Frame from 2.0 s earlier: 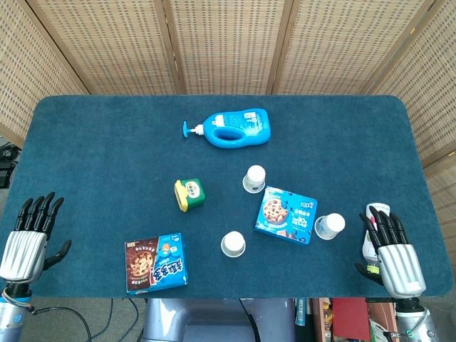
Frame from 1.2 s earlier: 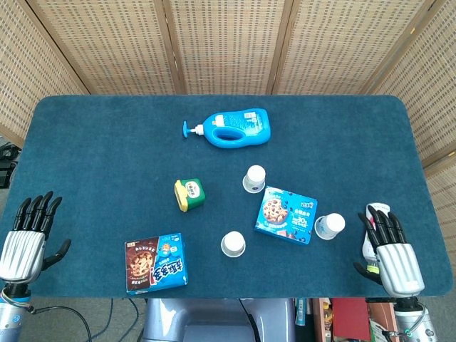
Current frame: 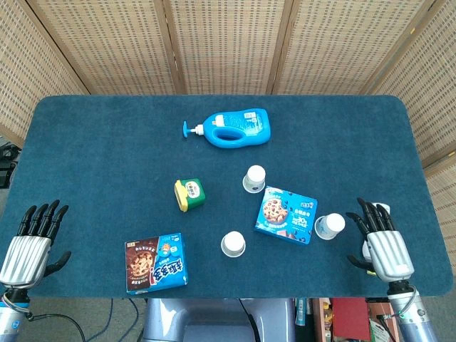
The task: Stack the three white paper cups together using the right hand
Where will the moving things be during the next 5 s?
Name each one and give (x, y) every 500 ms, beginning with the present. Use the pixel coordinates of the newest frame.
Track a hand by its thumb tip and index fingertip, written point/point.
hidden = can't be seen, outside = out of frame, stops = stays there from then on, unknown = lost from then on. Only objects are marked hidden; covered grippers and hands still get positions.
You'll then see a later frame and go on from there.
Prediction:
white paper cup: (330, 226) (330, 226) (330, 226) (330, 226) (329, 226) (325, 218) (308, 211) (281, 217) (258, 222) (244, 231) (241, 236)
right robot hand: (348, 256)/(347, 214) (342, 244)/(337, 210) (340, 244)/(334, 212) (340, 240)/(334, 209) (338, 238)/(333, 211) (333, 230)/(328, 205) (316, 224)/(310, 199) (289, 230)/(283, 204) (267, 235)/(261, 209) (254, 244)/(246, 218) (251, 249)/(243, 223)

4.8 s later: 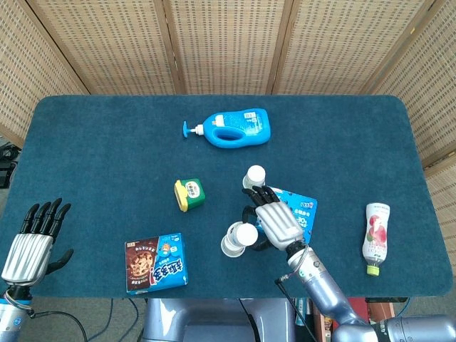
white paper cup: (242, 234) (240, 238) (237, 242) (234, 244) stops
right robot hand: (252, 247)/(244, 222) (250, 250)/(242, 225) (249, 251)/(240, 222) (253, 242)/(241, 206) (260, 221)/(249, 187) (262, 205)/(251, 173) (261, 194)/(248, 166) (257, 191)/(248, 162) (255, 190)/(248, 163) (253, 189)/(247, 168) (251, 188)/(244, 167)

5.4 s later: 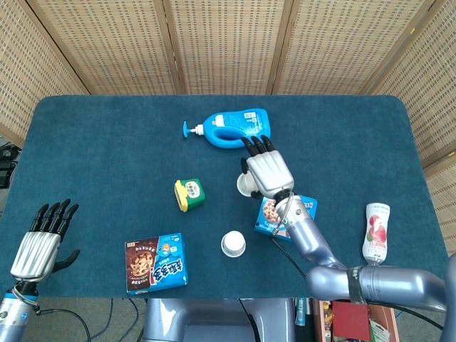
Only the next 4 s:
white paper cup: (250, 183) (258, 201) (258, 220) (250, 234) (238, 242) (234, 243) stops
right robot hand: (253, 194)/(244, 172) (262, 214)/(254, 190) (263, 233)/(254, 209) (255, 247)/(247, 223) (243, 255)/(235, 231) (238, 255)/(226, 228) (240, 251)/(223, 215) (256, 241)/(239, 198) (315, 240)/(307, 196)

